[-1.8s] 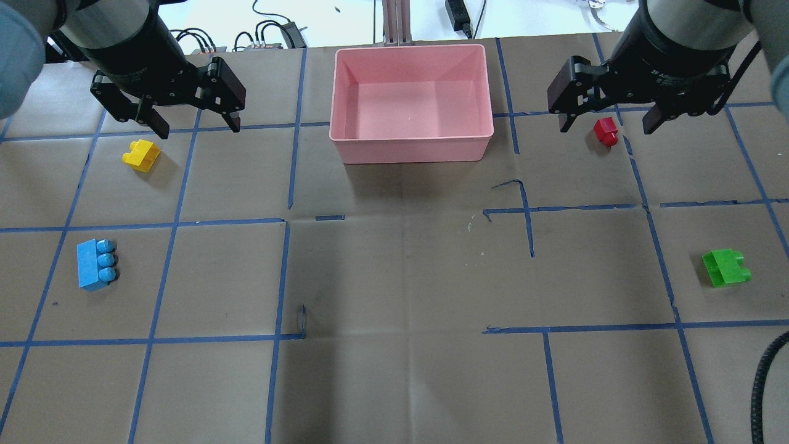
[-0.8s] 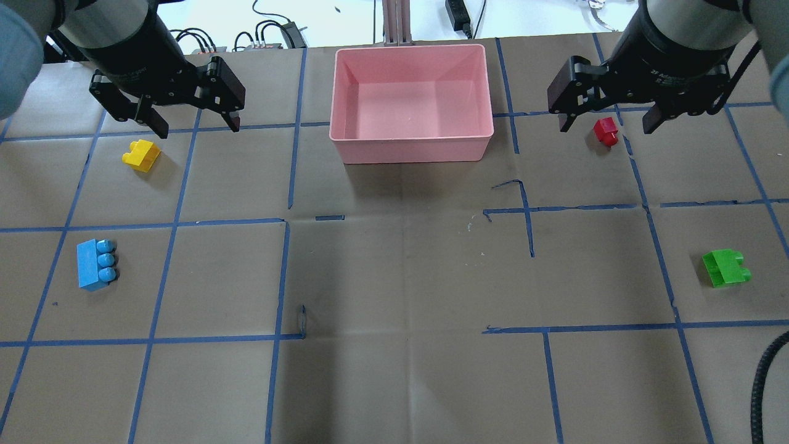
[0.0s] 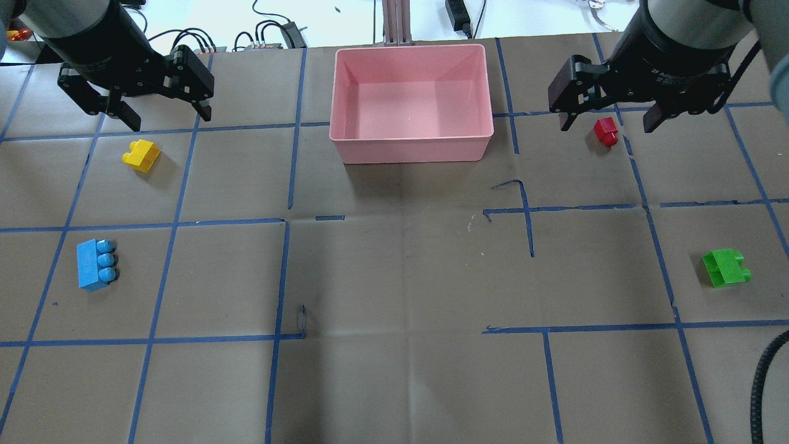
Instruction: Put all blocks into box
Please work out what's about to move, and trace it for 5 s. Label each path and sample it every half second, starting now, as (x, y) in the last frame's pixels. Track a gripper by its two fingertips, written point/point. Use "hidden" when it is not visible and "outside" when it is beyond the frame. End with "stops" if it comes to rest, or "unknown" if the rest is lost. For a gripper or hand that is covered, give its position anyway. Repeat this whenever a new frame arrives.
blue block: (96, 264) (96, 264) (96, 264) (96, 264) (96, 264) (96, 264) (96, 264) (96, 264) (96, 264) (96, 264) (83, 242)
robot's left gripper: (140, 126)/(204, 116) (15, 143)/(80, 122) outside outside/(49, 217) (38, 255)/(84, 236) (53, 257)/(97, 239) (67, 257)/(109, 239) (78, 258)/(118, 241) (80, 260)/(120, 244) (88, 262)/(118, 249) (92, 263)/(119, 252)
robot's right gripper: (565, 124)/(641, 126) (563, 131)/(639, 133) (560, 143)/(634, 144) (580, 156)/(650, 148) (646, 173)/(716, 162) (705, 216)/(766, 205) (737, 215)/outside (748, 236)/outside (743, 255)/outside (730, 259)/(781, 259) (716, 265)/(765, 265)

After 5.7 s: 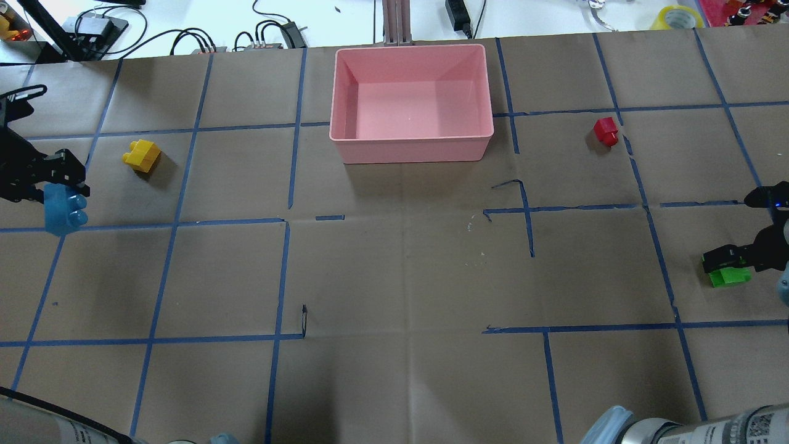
blue block: (64, 208) (159, 143) (254, 78) (336, 67) (371, 98) (383, 109) stops
green block: (726, 268) (728, 267) (730, 266) (745, 245) (765, 197) (707, 153) (604, 111) (502, 69) (450, 72) (430, 103) (422, 116)
robot's left gripper: (59, 204)/(90, 194) (100, 120)/(133, 114) (230, 60)/(261, 54) (334, 59)/(362, 54) (362, 77)/(389, 72) (334, 47)/(377, 40) (253, 24)/(300, 13) (129, 43)/(177, 38) (58, 80)/(101, 82) (88, 107)/(122, 113) (123, 132)/(153, 138)
robot's right gripper: (707, 268)/(754, 267) (707, 270)/(751, 270) (713, 272)/(747, 270) (732, 260)/(764, 258) (766, 212)/outside (721, 143)/(754, 129) (614, 90)/(645, 75) (480, 58)/(509, 47) (423, 62)/(456, 55) (419, 55)/(464, 44) (512, 70)/(559, 54)

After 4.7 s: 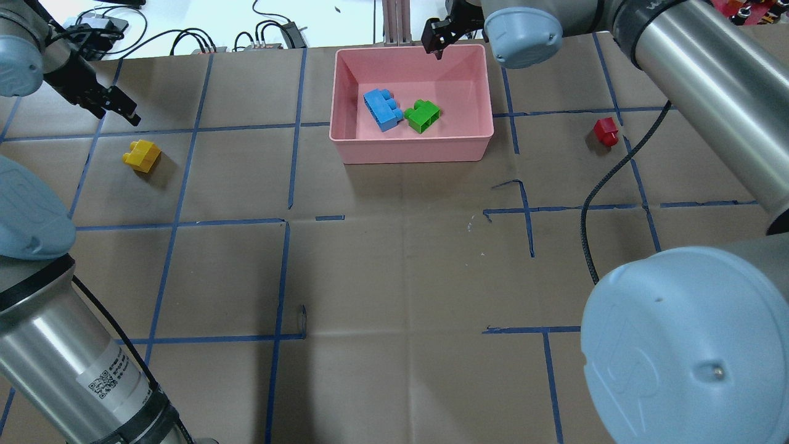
yellow block: (141, 155) (141, 155) (141, 155) (141, 155) (133, 154) (125, 120) (116, 84) (227, 53) (336, 59) (365, 87) (358, 101)
red block: (605, 132) (605, 132) (605, 132) (605, 132) (605, 132) (605, 132) (605, 132) (605, 132) (615, 123) (628, 119) (630, 108)
robot's left gripper: (103, 116)/(135, 122) (132, 143)/(160, 148) (131, 155)/(158, 160) (130, 156)/(155, 161) (126, 154)/(146, 158) (103, 136)/(126, 142) (104, 86)/(133, 90) (213, 58)/(244, 54) (325, 65)/(352, 54) (349, 79)/(376, 70) (335, 63)/(377, 52)
robot's right gripper: (443, 56)/(488, 41) (562, 87)/(611, 75) (601, 120)/(644, 112) (589, 139)/(628, 131) (585, 146)/(618, 140) (587, 140)/(619, 134) (590, 135)/(619, 130) (596, 135)/(613, 132) (605, 126)/(620, 123) (616, 122)/(632, 119) (618, 110)/(635, 106)

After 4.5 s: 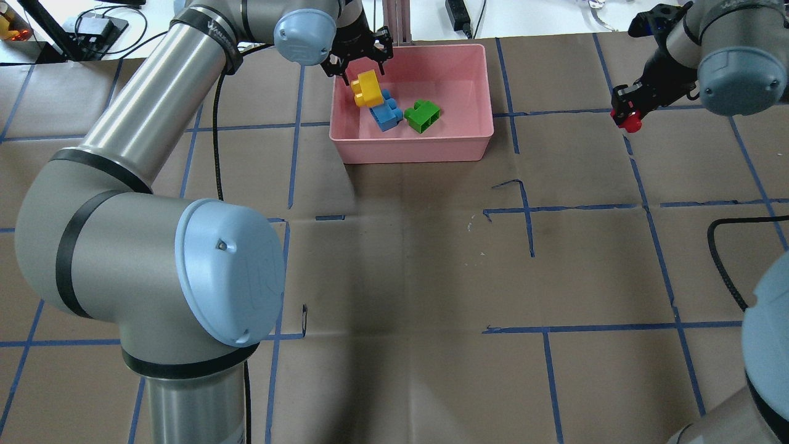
yellow block: (366, 89) (358, 102) stops
red block: (629, 118) (630, 107) (555, 93) (478, 79) (450, 100) (451, 129) (458, 131) (465, 134) stops
robot's left gripper: (348, 79)/(377, 70) (332, 61)/(374, 50) (256, 51)/(307, 43) (203, 99)/(263, 93) (182, 124)/(245, 117) (188, 140)/(250, 135) (182, 133)/(244, 127) (180, 124)/(242, 118) (186, 126)/(247, 121) stops
robot's right gripper: (617, 122)/(633, 119) (616, 108)/(633, 104) (565, 85)/(583, 84) (465, 78)/(483, 81) (421, 73)/(440, 76) (408, 69)/(453, 77) (431, 71)/(480, 75) (494, 98)/(555, 91) (523, 167)/(590, 159) (528, 194)/(594, 186) (531, 194)/(598, 187)

